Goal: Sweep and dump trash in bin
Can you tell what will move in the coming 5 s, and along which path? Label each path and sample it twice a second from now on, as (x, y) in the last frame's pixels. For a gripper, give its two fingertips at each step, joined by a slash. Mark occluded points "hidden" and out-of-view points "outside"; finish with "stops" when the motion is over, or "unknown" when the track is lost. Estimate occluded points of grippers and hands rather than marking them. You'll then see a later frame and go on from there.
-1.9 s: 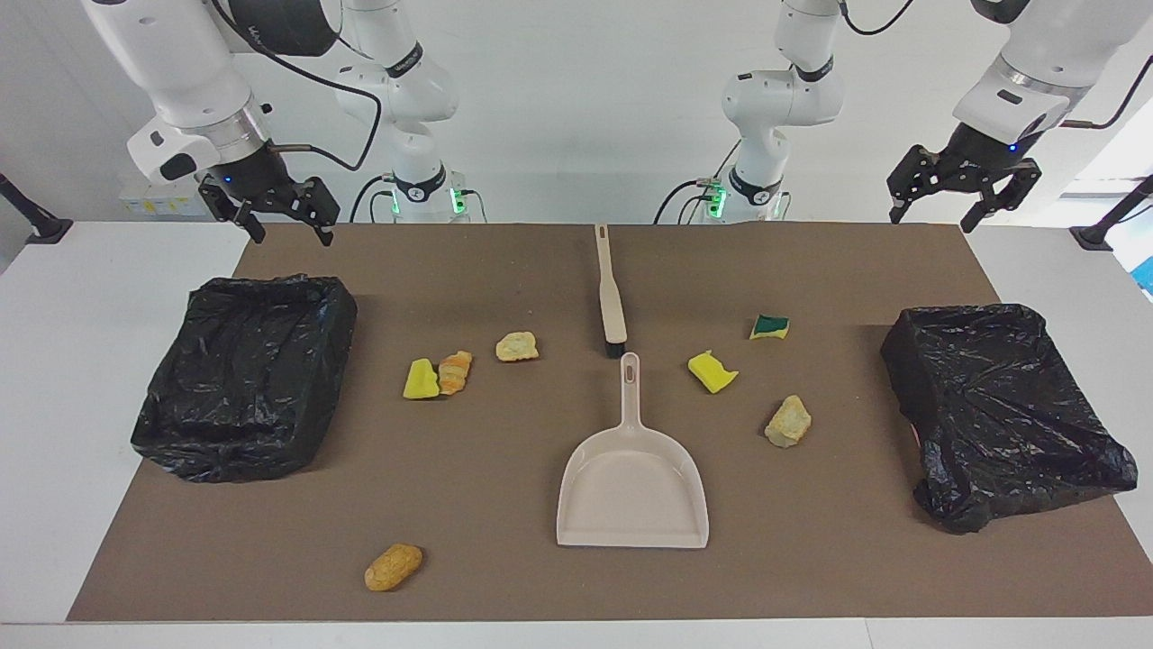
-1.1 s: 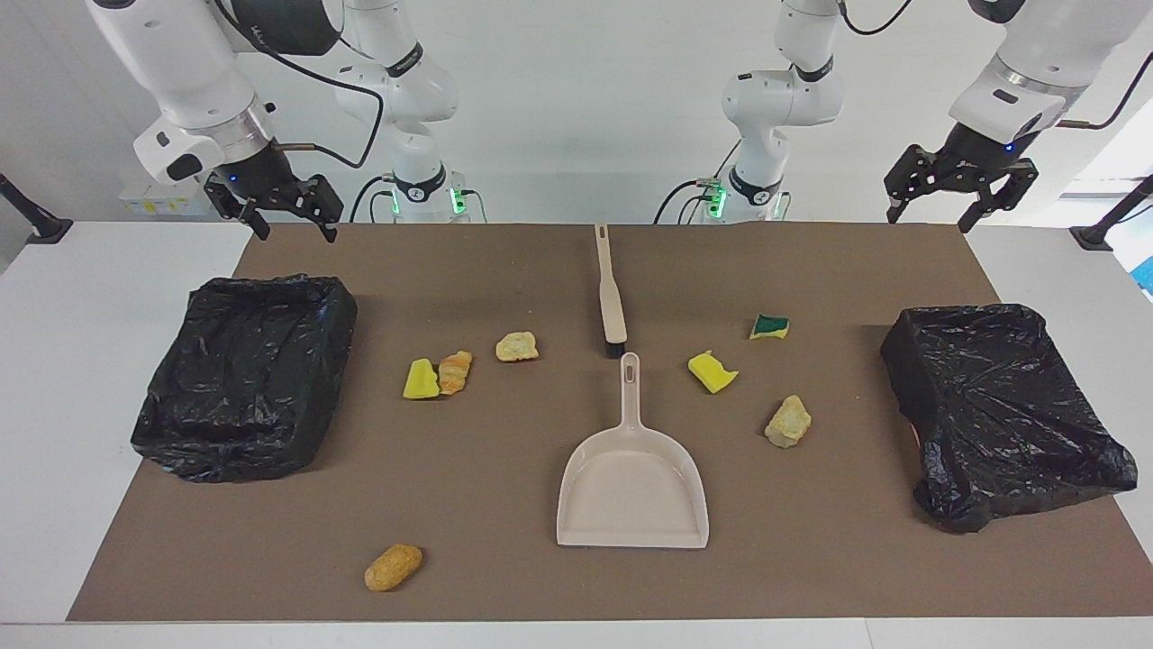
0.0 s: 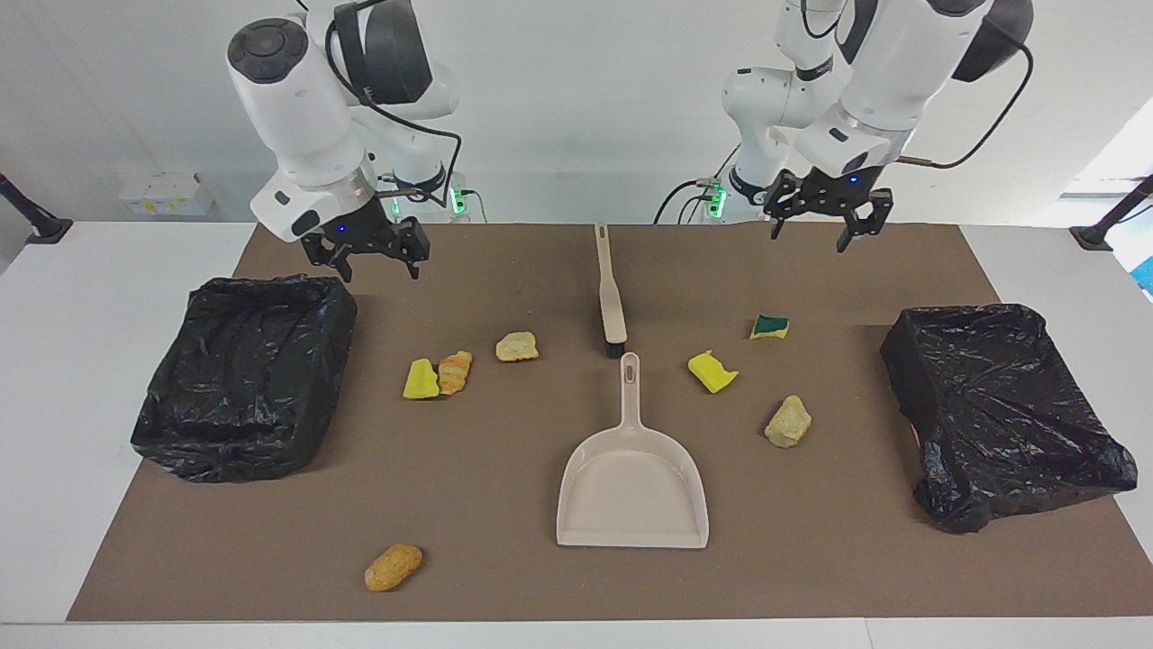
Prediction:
beige dustpan: (632, 476) (632, 476) (632, 476) (632, 476) (632, 476) (624, 474) (569, 473) (526, 460) (525, 416) (542, 373) (556, 345)
beige hand brush with black bristles: (611, 297) (611, 297) (611, 297) (611, 297) (611, 297) (611, 297) (611, 297) (611, 297) (613, 297) (641, 306) (712, 331)
robot's left gripper: (778, 236)/(839, 247) (696, 235)/(752, 245) (655, 223)/(708, 232) (630, 225)/(678, 233) (605, 226)/(651, 233) (590, 247)/(634, 251) (589, 259)/(632, 261) (595, 261)/(625, 262) (604, 261)/(616, 261) (623, 267)/(635, 266) (683, 286)/(695, 283)
robot's right gripper: (351, 277)/(413, 275) (440, 333)/(498, 333) (531, 380)/(587, 379) (590, 402)/(644, 402) (609, 396)/(655, 395) (614, 401)/(631, 401) (560, 394)/(578, 394) (481, 378)/(499, 372) (465, 343)/(481, 333) (475, 311)/(489, 300) (484, 311)/(491, 296)

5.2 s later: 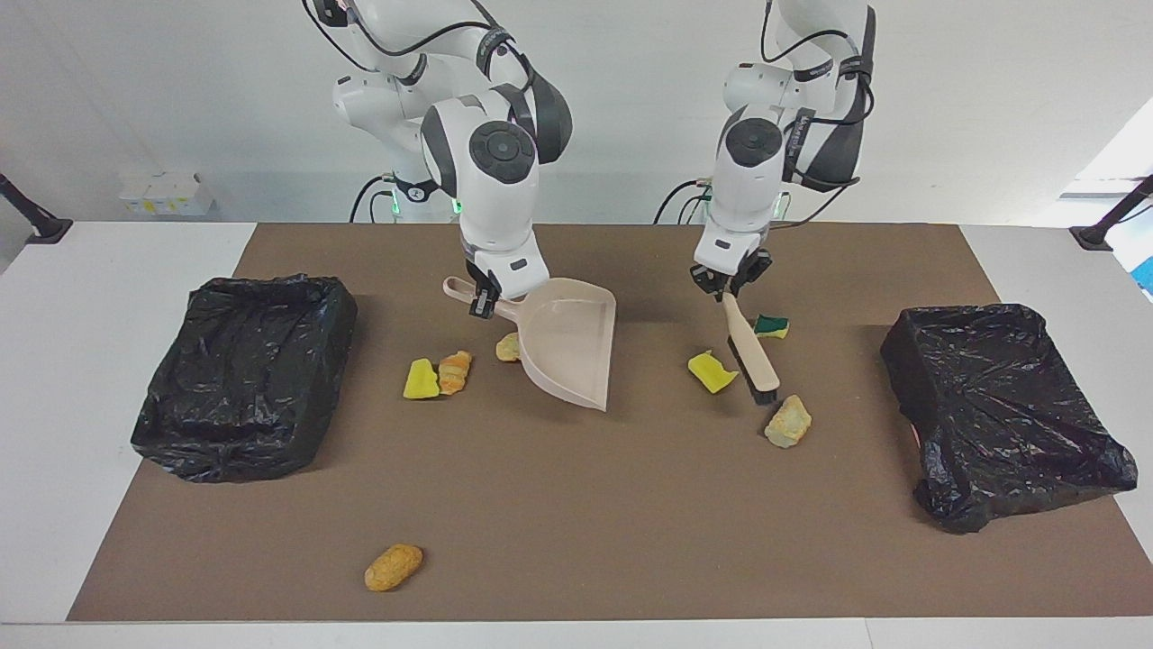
beige dustpan: (560, 337) (566, 344) (571, 351) (575, 349) (578, 346) stops
beige hand brush with black bristles: (746, 344) (806, 368) (854, 390) (851, 395) (832, 394) (723, 372) (651, 336) (684, 307) (749, 299) (798, 301) (718, 313)
yellow sponge piece: (712, 371) (712, 371) (712, 371) (712, 371) (710, 370) (674, 351) (630, 325) (617, 317) stops
green and yellow sponge piece: (769, 326) (769, 326) (769, 326) (769, 326) (769, 326) (769, 326) (769, 326) (769, 326) (769, 326) (769, 326) (692, 325)
large bread chunk: (787, 422) (787, 422) (787, 422) (787, 422) (782, 421) (690, 405) (613, 376) (593, 366) stops
robot's left gripper: (717, 299)/(730, 295) (803, 326)/(816, 324) (827, 339)/(841, 338) (830, 344)/(844, 343) (819, 344)/(832, 344) (727, 329)/(740, 331) (639, 288)/(652, 291) (670, 249)/(684, 250) (737, 253)/(749, 248) (768, 251)/(780, 245) (702, 269)/(714, 267)
robot's right gripper: (486, 314)/(491, 299) (503, 326)/(506, 312) (505, 337)/(508, 323) (511, 335)/(513, 321) stops

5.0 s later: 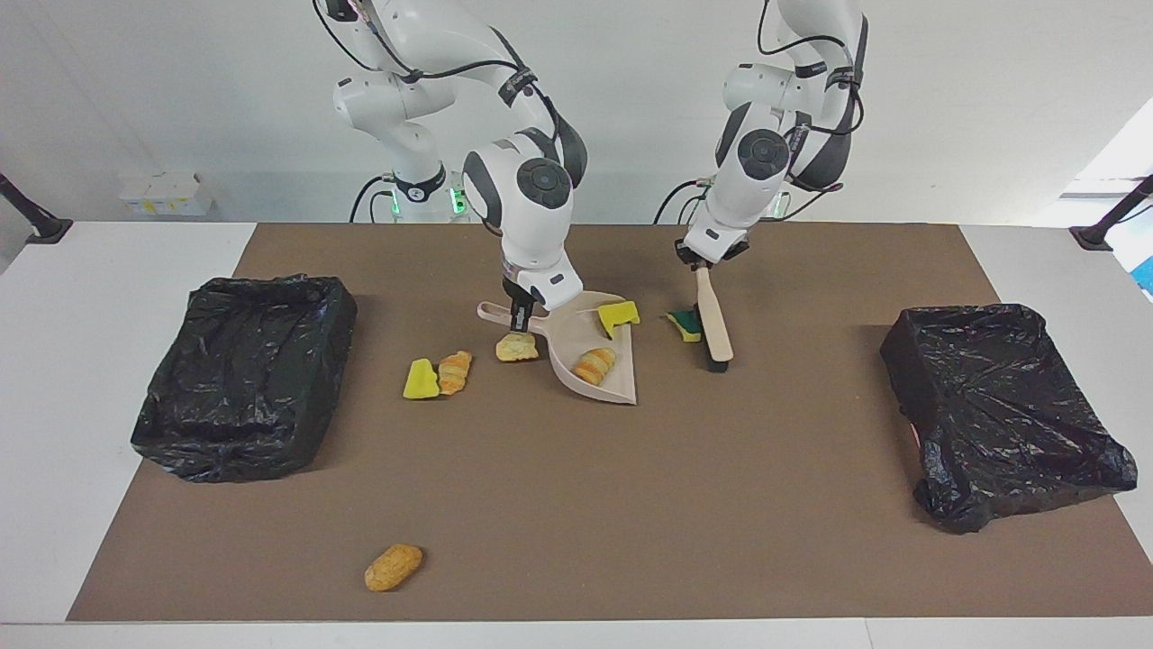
beige dustpan: (584, 343) (584, 343) (584, 343) (581, 341) (553, 337) (483, 333) (403, 326) (300, 313) (219, 310) (184, 317) (175, 310)
beige hand brush with black bristles: (710, 314) (642, 307) (629, 291) (645, 263) (636, 248) (629, 252) (626, 255) stops
yellow sponge piece: (618, 317) (585, 321) (568, 328) (566, 326) (538, 321) (469, 318) (388, 311) (285, 295) (214, 289) (218, 313) (243, 330)
green and yellow sponge piece: (685, 324) (621, 325) (601, 326) (599, 323) (572, 318) (502, 313) (422, 306) (322, 294) (248, 297) (243, 323) (261, 334)
large bread chunk: (593, 366) (593, 366) (593, 366) (591, 364) (565, 359) (499, 355) (419, 347) (312, 335) (237, 336) (245, 362) (276, 373)
robot's left gripper: (694, 269)/(706, 268) (621, 261)/(633, 263) (622, 240)/(634, 241) (636, 217)/(649, 217) (619, 204)/(631, 203) (615, 213)/(626, 212) (612, 216)/(623, 215) (610, 218)/(630, 216) (613, 238)/(655, 235) (659, 278)/(708, 279) (744, 237)/(802, 242)
robot's right gripper: (518, 332)/(520, 318) (517, 332)/(519, 318) (517, 332)/(519, 319) (518, 332)/(520, 318) (488, 323)/(491, 309) (413, 327)/(416, 311) (319, 323)/(323, 306) (197, 300)/(204, 284) (111, 273)/(123, 257) (92, 266)/(107, 251) (78, 256)/(93, 241)

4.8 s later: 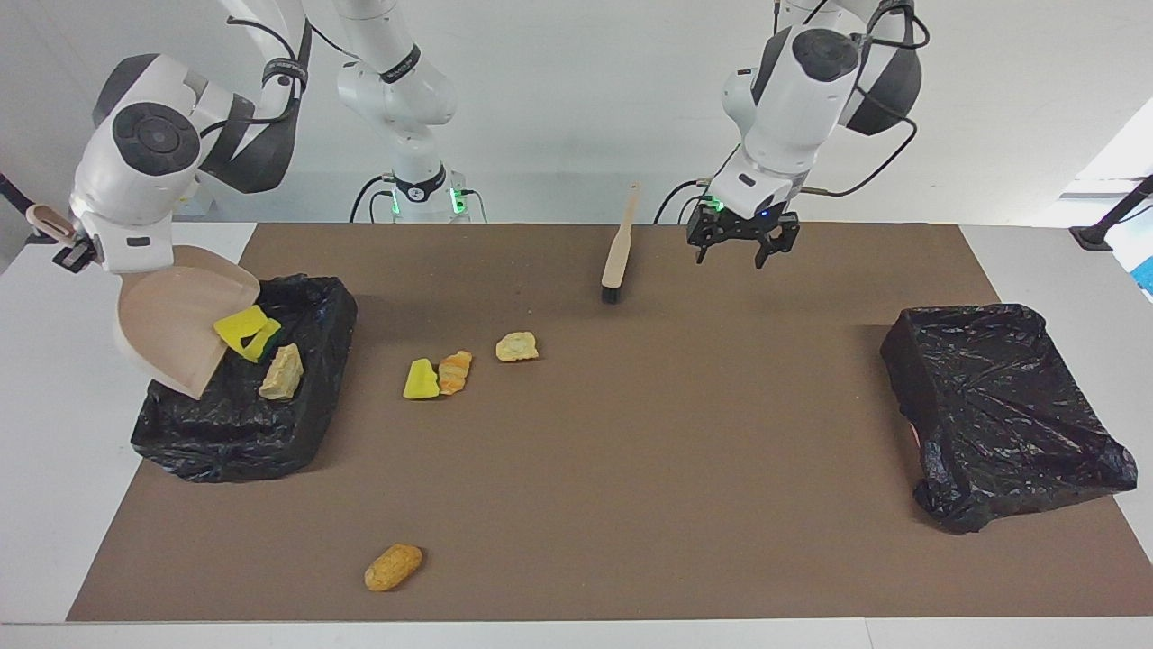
beige dustpan: (177, 312) (173, 308) (233, 310) (320, 327) (408, 359) (512, 413) (608, 453) (622, 459) stops
yellow sponge piece: (238, 328) (248, 332) (267, 339) stops
green and yellow sponge piece: (259, 337) (263, 332) (296, 352) stops
robot's left gripper: (703, 260)/(758, 264) (785, 212)/(847, 217) (805, 215)/(869, 218) (826, 213)/(889, 213) (824, 209)/(887, 210) (833, 210)/(896, 210) stops
robot's right gripper: (80, 258)/(95, 243) (77, 250)/(92, 235) (132, 251)/(147, 237) (233, 264)/(250, 252) (368, 277)/(387, 272) (488, 334)/(507, 331) (612, 380)/(629, 381) (602, 378)/(650, 379) (565, 315)/(619, 317) (553, 257)/(605, 263) (588, 229)/(634, 236)

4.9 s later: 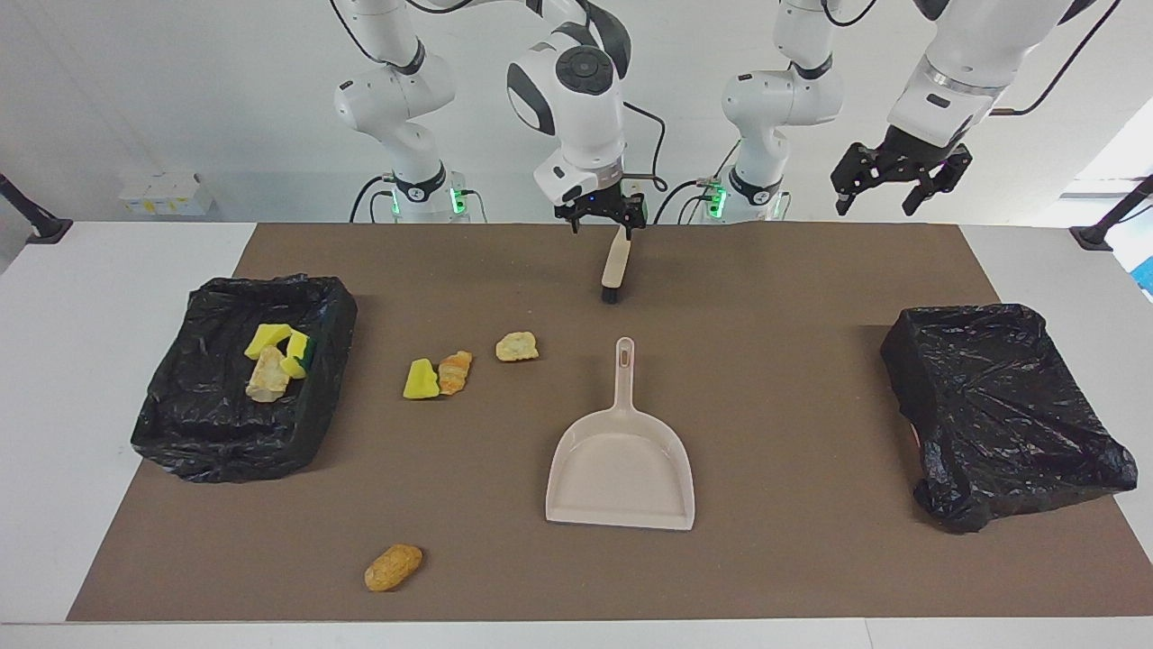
beige dustpan: (622, 460) (622, 460) (622, 460) (622, 460) (622, 460) (622, 460) (622, 460) (625, 463) (636, 443) (640, 388) (641, 351)
beige hand brush with black bristles: (618, 252) (618, 252) (618, 252) (618, 252) (616, 253) (603, 257) (565, 271) (498, 279) (424, 305) (394, 367) (369, 445)
robot's left gripper: (844, 211)/(906, 210) (813, 224)/(878, 228) (713, 280)/(774, 289) (642, 339)/(698, 345) (620, 366)/(674, 371) (602, 383)/(652, 388) (609, 391)/(646, 395) (623, 398)/(641, 400) (650, 373)/(667, 377) (672, 324)/(687, 332) (684, 301)/(693, 312)
robot's right gripper: (579, 230)/(627, 237) (601, 224)/(644, 232) (616, 212)/(655, 220) (606, 210)/(642, 219) (623, 218)/(634, 220) (621, 226)/(632, 229) (585, 233)/(596, 238) (508, 232)/(520, 237) (430, 252)/(444, 257) (387, 314)/(402, 315) (353, 389)/(369, 388)

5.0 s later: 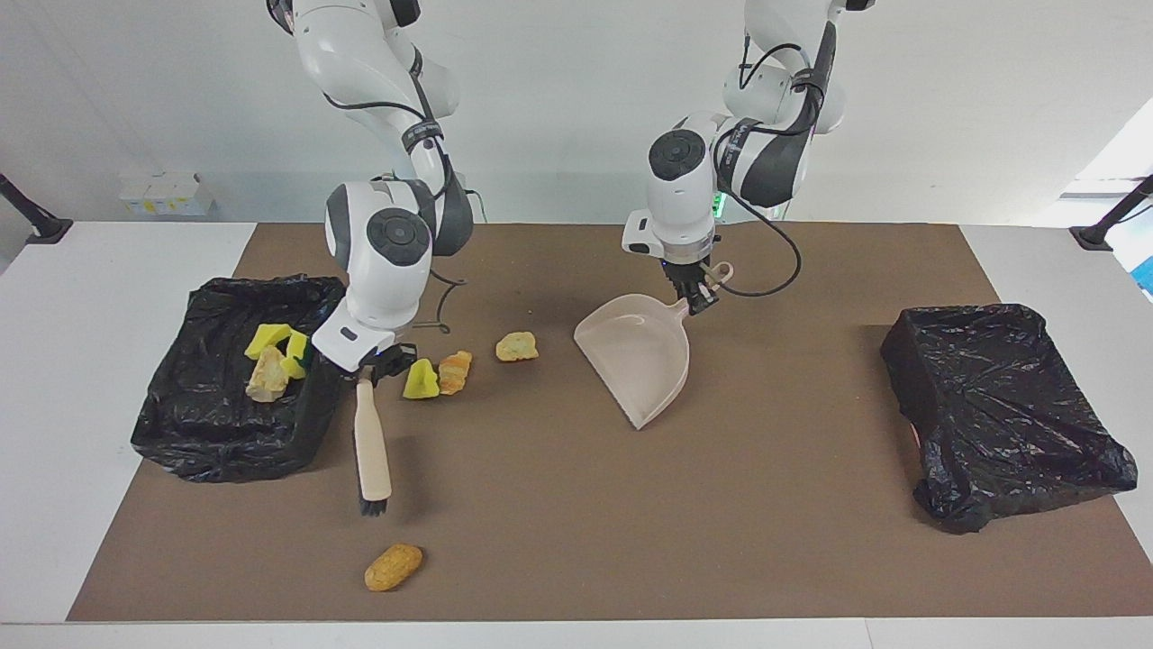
beige dustpan: (641, 352) (632, 340) (625, 332) stops
beige hand brush with black bristles: (369, 442) (370, 504) (384, 538) (441, 482) (479, 436) (414, 415) (407, 389) (423, 375) (447, 373) (551, 355) (524, 367)
yellow sponge piece: (422, 380) hidden hidden hidden (422, 380) (422, 380) (423, 379) (436, 367) (461, 364) (552, 346) (571, 345)
orange striped croissant piece: (454, 371) (454, 371) (454, 371) hidden hidden (454, 371) (454, 371) (461, 371) (483, 368) (565, 331) (587, 325)
small pale bread piece: (517, 346) (517, 346) (517, 346) (517, 346) (517, 346) (517, 346) (517, 346) (517, 346) (519, 346) (573, 318) (595, 309)
golden brown oval nugget: (393, 566) (395, 564) (409, 550) (463, 494) (518, 442) (522, 438) stops
robot's right gripper: (354, 385)/(370, 384) (339, 459)/(356, 457) (350, 482)/(366, 479) (411, 427)/(425, 421) (441, 396)/(454, 387) (368, 365)/(383, 359) (388, 339)/(402, 336) (426, 325)/(439, 325) (499, 324)/(512, 324) (551, 306)/(563, 303) (526, 304)/(540, 300)

